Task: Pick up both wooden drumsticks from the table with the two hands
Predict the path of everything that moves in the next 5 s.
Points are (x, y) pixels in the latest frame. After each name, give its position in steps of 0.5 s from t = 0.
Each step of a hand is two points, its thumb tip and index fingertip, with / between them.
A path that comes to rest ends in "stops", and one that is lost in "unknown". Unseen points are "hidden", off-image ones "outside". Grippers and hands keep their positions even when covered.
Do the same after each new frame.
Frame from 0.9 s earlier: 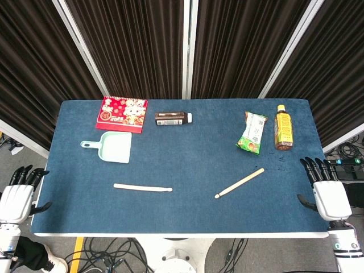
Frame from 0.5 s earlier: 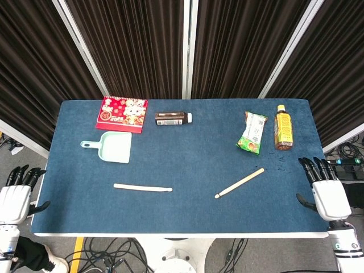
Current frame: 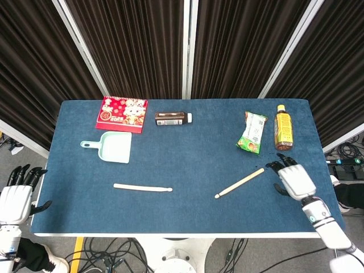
wooden drumstick: (143, 188) (143, 188) (143, 188) (143, 188) (143, 188) (143, 188) (143, 188) (143, 187) (144, 184) (149, 174) (179, 165)
wooden drumstick: (240, 183) (240, 183) (240, 183) (239, 183) (239, 176) (255, 156) (260, 156) (261, 158) (260, 161) (253, 171) (209, 180)
left robot hand: (52, 201)/(48, 170) (51, 202)/(45, 171) (51, 202)/(46, 172) (50, 202)/(45, 172) (67, 193)/(68, 165) (106, 188)/(107, 174) (121, 189)/(125, 180) (123, 190)/(128, 181) (123, 190)/(128, 183) (126, 189)/(131, 180) (156, 180)/(160, 171)
right robot hand: (274, 184)/(266, 165) (262, 179)/(254, 167) (258, 179)/(251, 170) (255, 179)/(249, 172) (257, 172)/(252, 166) (275, 156)/(273, 148) (280, 156)/(278, 148) (279, 158)/(277, 151) (279, 162)/(277, 155) (269, 173)/(267, 167) (222, 183)/(220, 176)

